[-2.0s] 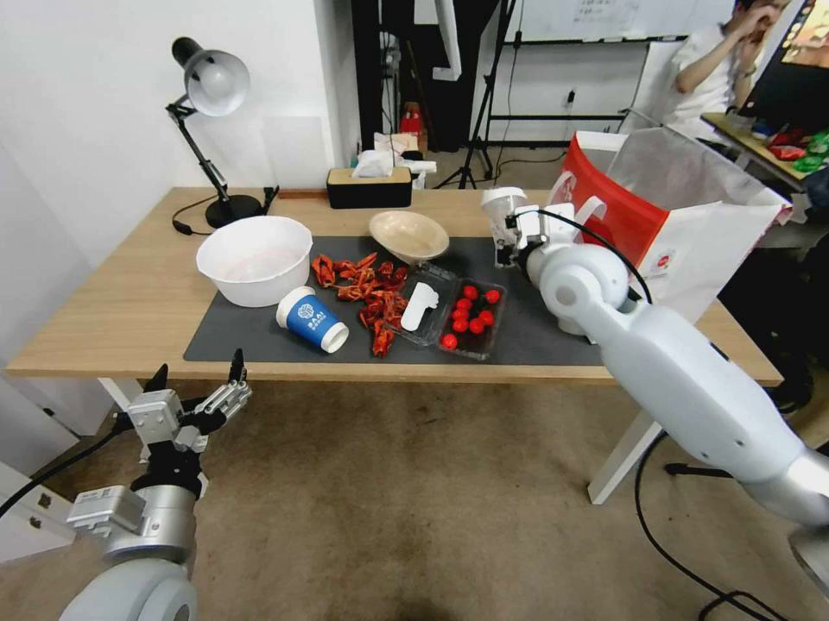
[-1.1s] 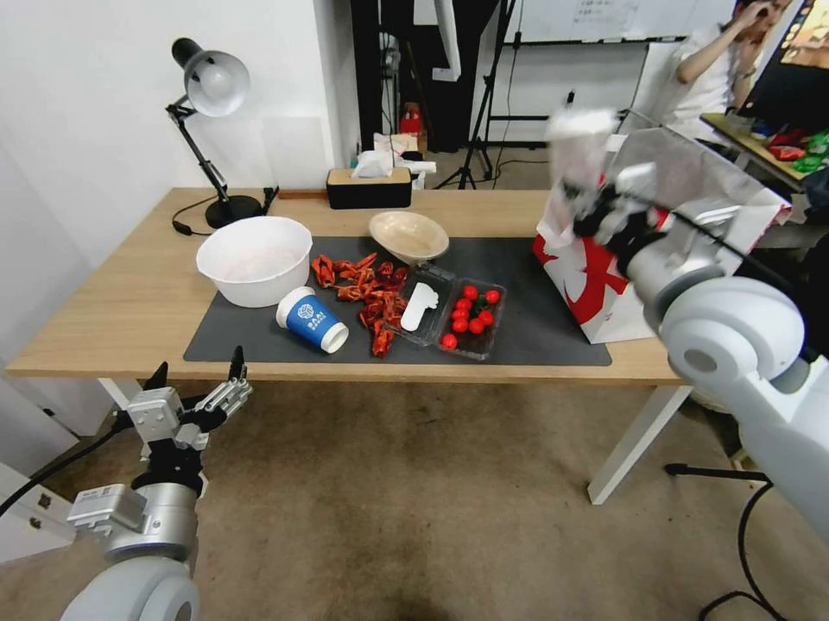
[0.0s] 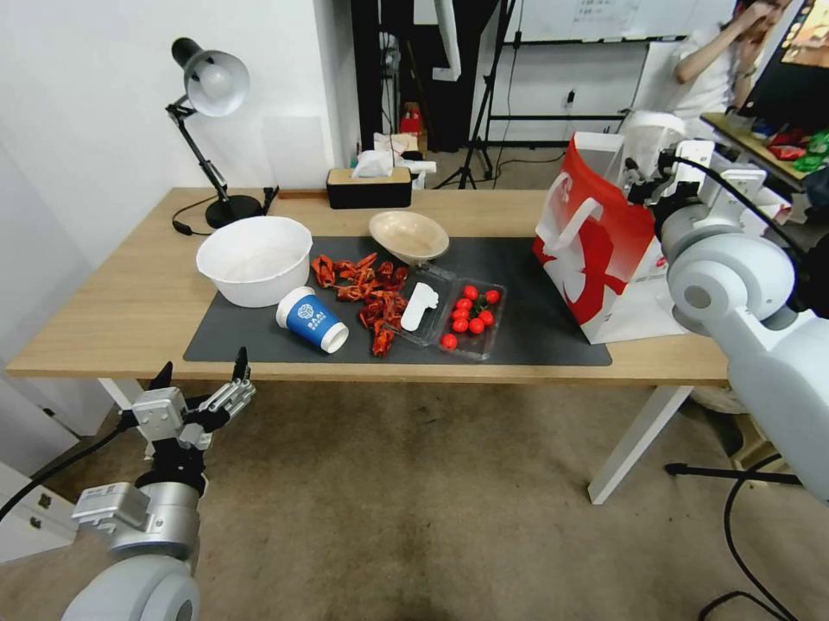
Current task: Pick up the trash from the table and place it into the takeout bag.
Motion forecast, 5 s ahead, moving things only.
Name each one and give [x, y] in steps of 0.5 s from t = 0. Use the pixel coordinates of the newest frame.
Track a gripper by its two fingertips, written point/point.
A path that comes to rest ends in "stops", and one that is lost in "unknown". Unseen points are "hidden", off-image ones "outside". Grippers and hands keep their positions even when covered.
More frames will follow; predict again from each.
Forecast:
robot's left gripper: [173, 363]/[243, 349] [170, 361]/[241, 346] [169, 361]/[240, 347] [168, 362]/[240, 347] [170, 365]/[241, 350] [176, 364]/[247, 350] [187, 362]/[254, 349] [232, 352]/[288, 336] [251, 336]/[297, 311] [280, 329]/[322, 302] [293, 326]/[336, 300]
robot's right gripper: [664, 159]/[631, 157] [683, 161]/[613, 158] [675, 146]/[603, 144] [629, 183]/[562, 182] [614, 272]/[552, 276] [616, 350]/[558, 356] [615, 385]/[557, 387] [590, 371]/[533, 375] [590, 367]/[531, 373] [590, 367]/[530, 373] [597, 369]/[537, 375]

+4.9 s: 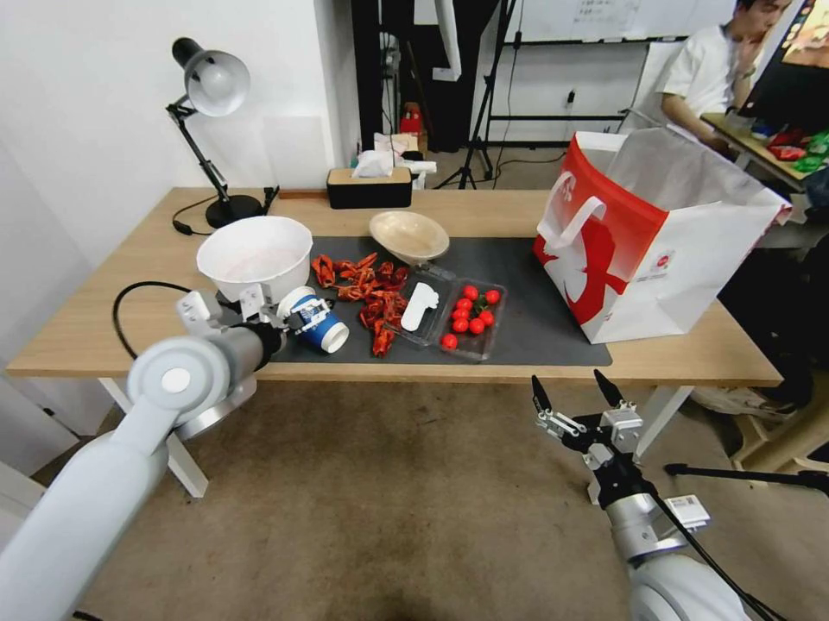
blue paper cup: [312, 320] [320, 314] [322, 312] [336, 287] [408, 199] [518, 127] [634, 114] [641, 146] hidden hidden hidden
robot's left gripper: [292, 327]/[335, 302] [296, 326]/[339, 302] [307, 323]/[341, 303] [333, 294]/[346, 286] [402, 221]/[407, 219] [526, 143]/[533, 142] [637, 122]/[645, 122] [627, 149]/[657, 154] [593, 146]/[656, 156] [511, 150]/[571, 158] [400, 206]/[455, 216]
robot's right gripper: [597, 370]/[536, 375] [599, 369]/[538, 374] [601, 371]/[540, 375] [602, 371]/[541, 374] [603, 370]/[541, 374] [604, 376]/[540, 380] [616, 380]/[550, 383] [620, 380]/[553, 382] [617, 378]/[551, 381] [614, 376]/[548, 379] [608, 373]/[543, 377]

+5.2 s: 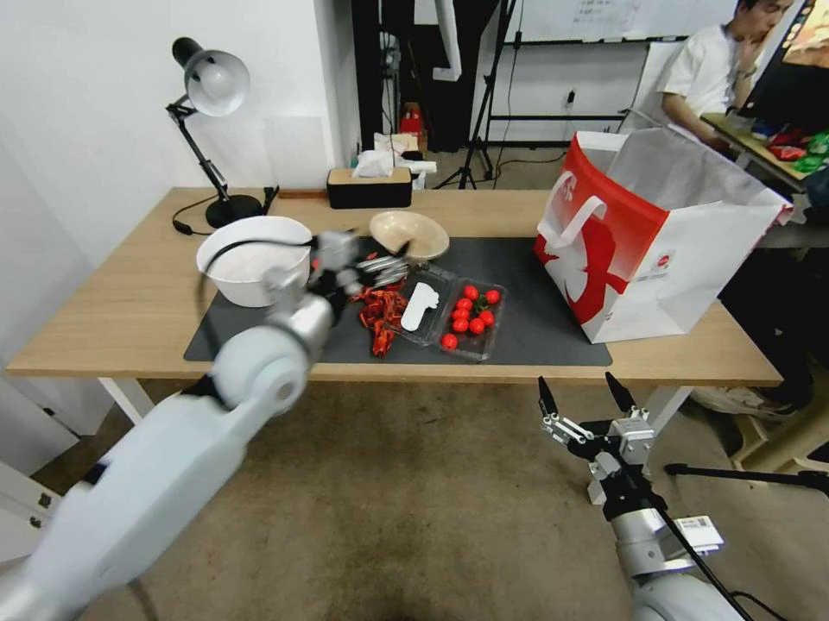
robot's left gripper: [348, 233]/[402, 243] [268, 299]/[327, 304] [235, 368]/[298, 367] [240, 374]/[302, 374] [244, 374]/[304, 373] [272, 293]/[330, 297] [326, 255]/[375, 252] [385, 248]/[427, 224] [391, 255]/[426, 227] [394, 255]/[429, 227] [403, 253]/[433, 229]
robot's right gripper: [608, 372]/[543, 377] [608, 368]/[543, 373] [604, 369]/[540, 374] [604, 370]/[540, 376] [603, 371]/[539, 376] [603, 370]/[538, 374] [608, 373]/[542, 377] [627, 385]/[556, 386] [640, 389]/[567, 388] [641, 388]/[568, 387] [648, 387]/[574, 386]

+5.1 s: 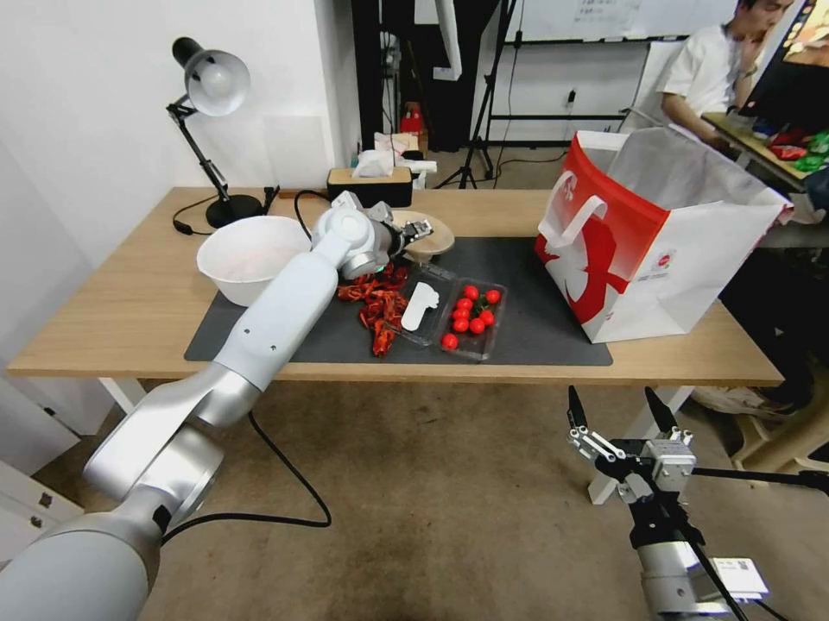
beige oval paper bowl: [416, 234] [421, 232] [495, 156] [569, 80] [627, 84] [679, 108] [711, 123] hidden hidden hidden hidden
robot's left gripper: [406, 251]/[433, 230] [416, 249]/[423, 243] [425, 211]/[425, 211] [528, 101]/[528, 101] [642, 76]/[642, 76] [658, 114]/[658, 115] [639, 138]/[646, 143] [588, 112]/[628, 135] [419, 173]/[469, 193] [313, 242]/[366, 262] [246, 336]/[304, 347]
robot's right gripper: [648, 387]/[574, 386] [651, 387]/[576, 386] [652, 387]/[576, 386] [653, 388]/[576, 386] [658, 391]/[581, 388] [661, 389]/[583, 386] [661, 385]/[584, 382] [658, 386]/[581, 382] [651, 383]/[575, 381] [642, 376]/[568, 375] [625, 380]/[554, 382]

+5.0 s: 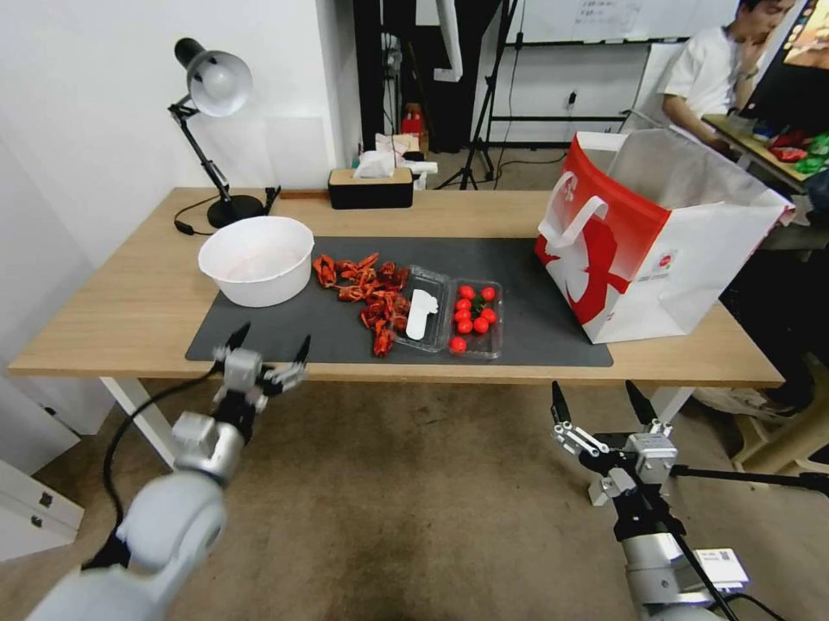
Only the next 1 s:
robot's left gripper: [246, 336]/[304, 347] [209, 383]/[273, 382] [220, 386]/[282, 383]
robot's right gripper: [625, 380]/[554, 382] [601, 384]/[535, 391] [589, 388]/[527, 396]

